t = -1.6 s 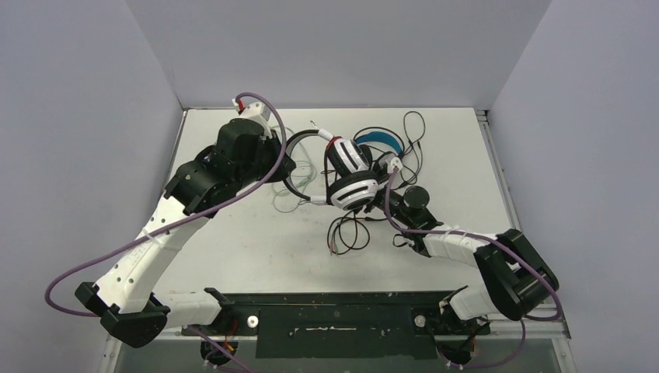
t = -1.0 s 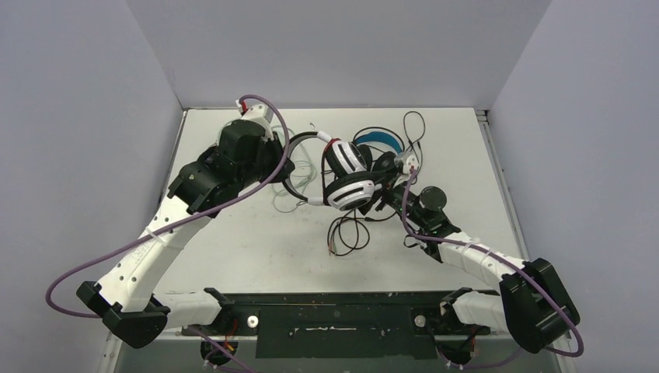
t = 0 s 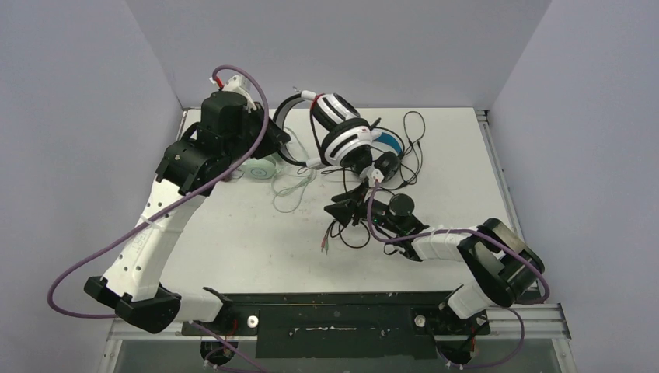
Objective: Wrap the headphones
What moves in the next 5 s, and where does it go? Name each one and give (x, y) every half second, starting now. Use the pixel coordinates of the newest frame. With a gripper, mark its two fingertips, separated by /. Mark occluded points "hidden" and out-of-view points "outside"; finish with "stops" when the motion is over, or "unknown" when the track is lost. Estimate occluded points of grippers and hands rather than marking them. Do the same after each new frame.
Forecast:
white and black headphones: (327, 131) (322, 156) (316, 181) (313, 201) (314, 213) (318, 216) (327, 198) (331, 175) (333, 150) (311, 141) (291, 140)
robot's left gripper: (286, 137)/(289, 136) (259, 128)/(262, 127) (245, 159)/(248, 159) (259, 173)/(262, 174) (276, 180)/(278, 182) (284, 183)/(286, 184) (296, 171)/(299, 172) (297, 166)/(299, 166) (294, 158)/(296, 157) (272, 143)/(274, 142) (238, 158)/(241, 156)
robot's right gripper: (325, 206)/(331, 198) (303, 231)/(303, 229) (295, 212)/(296, 210) (318, 200)/(319, 199) (336, 188)/(339, 184) (348, 188)/(352, 184) (346, 193)/(353, 188) (343, 186)/(349, 179) (332, 199)/(336, 193) (311, 226)/(312, 224) (300, 229)/(300, 228)

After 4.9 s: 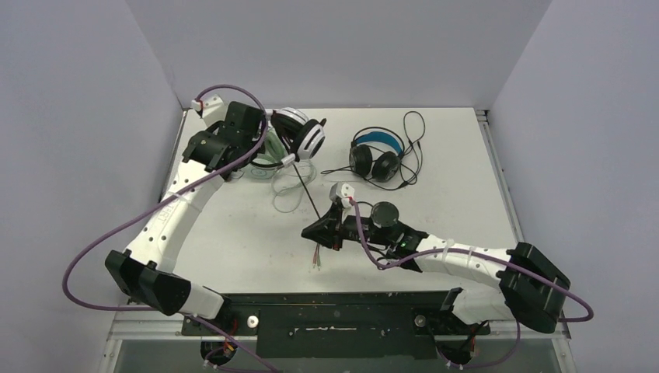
white and black headphones: (290, 136) (297, 166) (304, 195) (316, 208) (326, 189) (334, 159) (322, 118) (309, 102) (305, 102) (300, 90) (301, 87)
robot's left gripper: (242, 154)/(244, 152) (240, 173)/(243, 172) (256, 174)/(258, 175) (276, 182)/(278, 183) (295, 171)/(298, 172) (301, 151)/(304, 151) (288, 123)/(291, 122) (265, 120)/(267, 119) (260, 121)/(263, 120) (258, 110)/(260, 108) (259, 106)/(261, 104)
robot's right gripper: (301, 233)/(302, 232) (312, 203)/(313, 201) (334, 184)/(337, 182) (346, 173)/(350, 171) (345, 183)/(349, 180) (337, 178)/(340, 173) (312, 195)/(315, 191) (304, 221)/(305, 217) (327, 198)/(336, 189) (318, 192)/(337, 176) (295, 160)/(314, 143)

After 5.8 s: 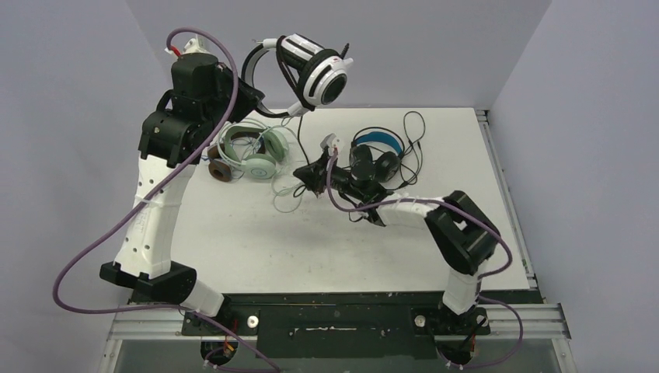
white and black headphones: (302, 74) (298, 121) (298, 168) (314, 200) (323, 211) (327, 189) (332, 167) (333, 150) (333, 144) stops
robot's left gripper: (259, 95)/(261, 93) (241, 120)/(244, 118) (252, 161)/(254, 161) (276, 172)/(278, 174) (295, 178)/(298, 180) (309, 162)/(311, 163) (303, 152)/(305, 151) (295, 145)/(297, 144) stops
robot's right gripper: (293, 172)/(294, 171) (297, 202)/(298, 200) (316, 192)/(317, 190) (342, 182)/(345, 179) (344, 179)/(350, 176) (347, 187)/(359, 179) (348, 187)/(365, 172) (346, 190)/(367, 169) (309, 199)/(317, 172) (309, 197)/(318, 170) (318, 176)/(329, 160)

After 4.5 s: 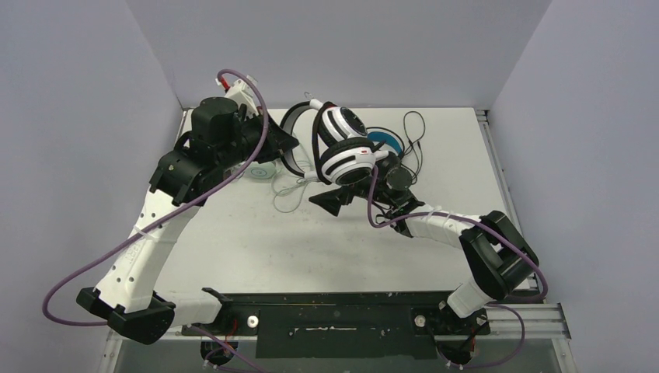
white and black headphones: (333, 144) (333, 142) (328, 128) (313, 134) (312, 161) (314, 187) (315, 199) (316, 204) (317, 207) (317, 209) (320, 199)
robot's left gripper: (295, 141)/(297, 140) (295, 141)/(297, 140) (290, 133)/(292, 132) (273, 141)/(276, 140) (264, 182)/(266, 181) (280, 197)/(282, 196) (284, 209)/(286, 208) (286, 214)/(288, 213) (282, 215)/(284, 214) stops
robot's right gripper: (310, 196)/(319, 169) (319, 175)/(328, 161) (316, 188)/(317, 186) (314, 208)/(314, 207) (307, 208)/(308, 207) (300, 200)/(301, 199) (299, 195)/(305, 195) (299, 203)/(311, 197) (322, 234)/(336, 225) (322, 247)/(337, 236) (351, 216)/(371, 210)

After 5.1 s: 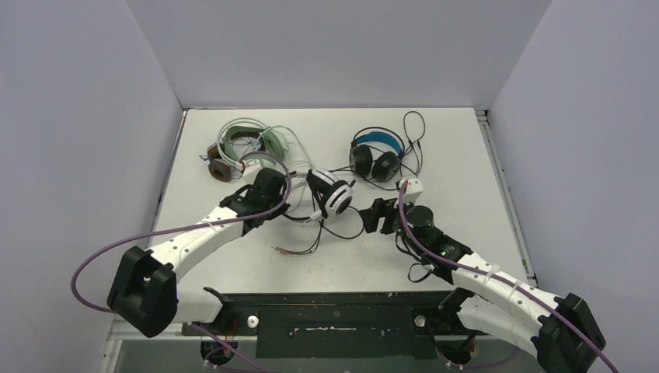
white and black headphones: (321, 194) (320, 162) (321, 156) (318, 151) (311, 142) (297, 134) (292, 162) (299, 188) (308, 200) (312, 210) (314, 197)
robot's left gripper: (281, 206)/(284, 204) (276, 169)/(279, 168) (272, 160)/(274, 159) (270, 154)/(272, 153) (265, 149)/(268, 148) (246, 144)/(249, 142) (243, 167)/(246, 167) (250, 173)/(253, 173) (266, 178)/(269, 179) (278, 181)/(280, 182) (274, 181)/(277, 181)
robot's right gripper: (361, 211)/(383, 206) (358, 214)/(378, 199) (341, 200)/(363, 179) (339, 185)/(361, 169) (336, 167)/(337, 165) (310, 224)/(311, 222) (300, 208)/(301, 206) (322, 187)/(325, 184) (332, 174)/(337, 169) (345, 173)/(354, 167) (362, 200)/(378, 191)

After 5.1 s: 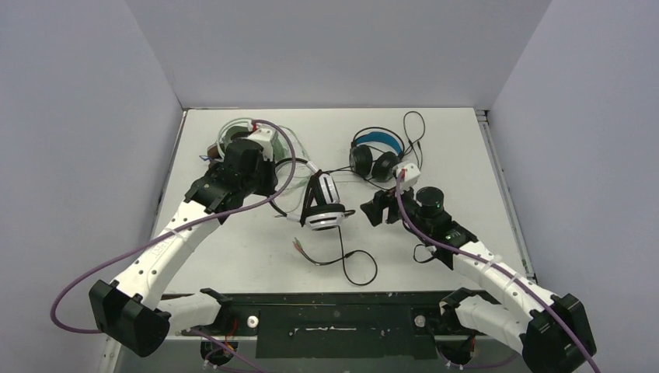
white and black headphones: (314, 196) (313, 174) (313, 164) (311, 146) (292, 146) (298, 172) (305, 192) (313, 202) (323, 198) (328, 181) (324, 151)
robot's left gripper: (274, 180)/(277, 180) (275, 166)/(277, 166) (274, 160)/(277, 160) (279, 157)/(281, 156) (250, 165)/(252, 164) (245, 178)/(248, 178) (258, 177)/(261, 177) (270, 183)/(272, 184) (284, 180)/(287, 181) (298, 166)/(301, 166) (288, 148)/(291, 147)
robot's right gripper: (362, 205)/(381, 195) (345, 243)/(364, 225) (348, 236)/(356, 229) (341, 241)/(342, 240) (307, 236)/(308, 234) (310, 198)/(311, 197) (326, 180)/(327, 179) (329, 167)/(331, 165) (342, 164)/(345, 162) (342, 168)/(349, 162) (356, 171)/(367, 164)

